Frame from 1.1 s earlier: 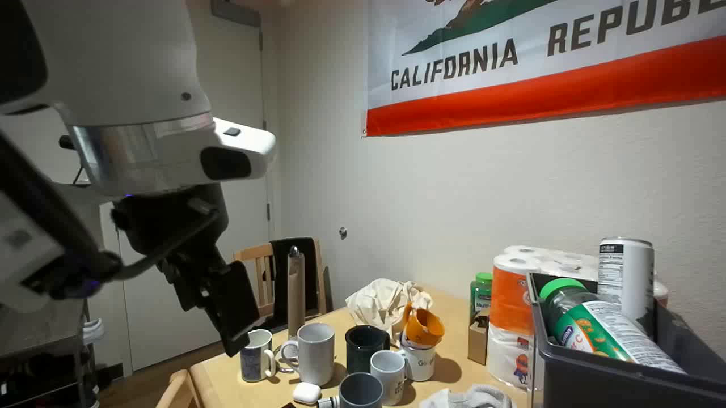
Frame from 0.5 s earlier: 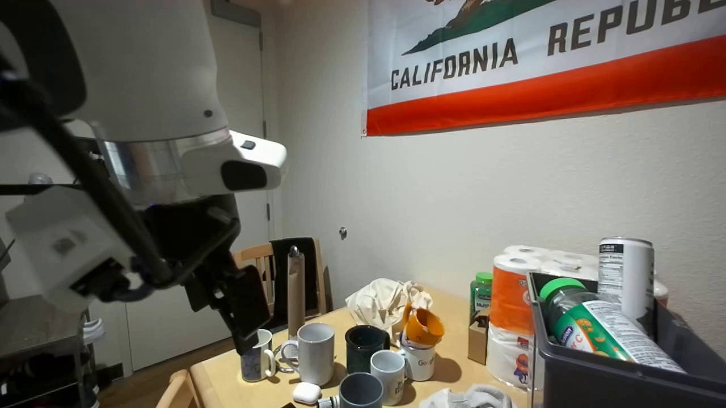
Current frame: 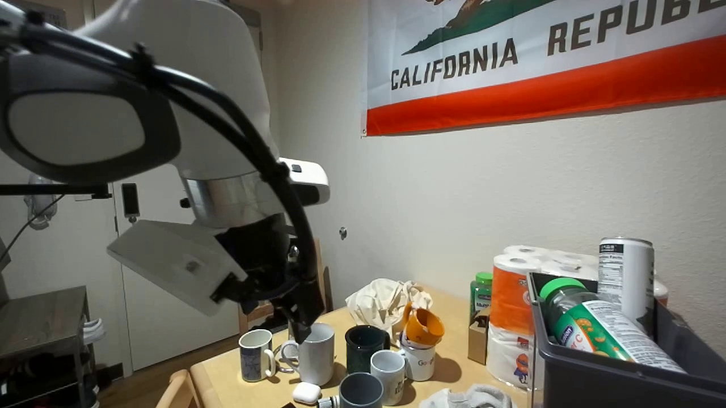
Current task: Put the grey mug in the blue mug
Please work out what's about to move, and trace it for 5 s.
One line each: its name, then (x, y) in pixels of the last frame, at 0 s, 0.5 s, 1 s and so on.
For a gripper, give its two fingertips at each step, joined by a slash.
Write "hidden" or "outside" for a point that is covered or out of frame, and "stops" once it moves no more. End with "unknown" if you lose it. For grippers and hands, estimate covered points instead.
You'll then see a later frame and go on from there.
grey mug: (361, 396) (361, 396) (361, 396) (361, 396) (361, 396) (361, 396) hidden (356, 403) (354, 397) (356, 351) (356, 326)
gripper: (303, 337)/(254, 312) (344, 338)/(291, 325) (347, 341)/(293, 329) (347, 346)/(295, 335) (355, 372)/(309, 363) (389, 393)/(345, 385) outside outside (377, 406)/(373, 405) (377, 348)/(373, 348) (374, 315)/(371, 315)

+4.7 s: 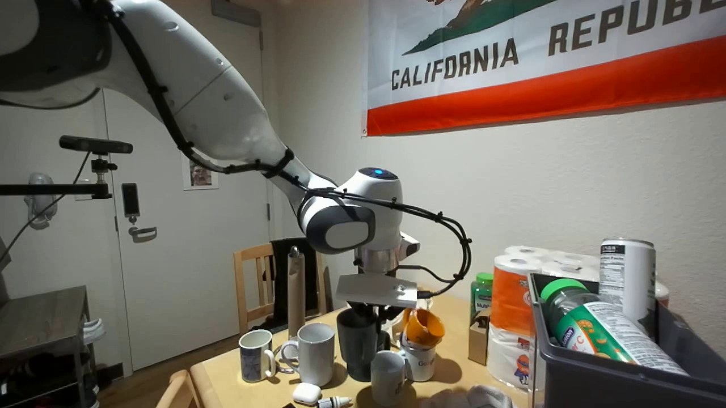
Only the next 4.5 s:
grey mug: (357, 335) (355, 322) (355, 315) (359, 318) (363, 320) (364, 324) stops
gripper: (379, 331)/(376, 330) (371, 312)/(368, 312) (376, 308)/(374, 307) (382, 311)/(379, 311) (385, 313)/(382, 314) (384, 314)/(381, 314) (381, 323)/(378, 323) (389, 324)/(369, 322) (398, 311)/(364, 309) (393, 299)/(359, 294)

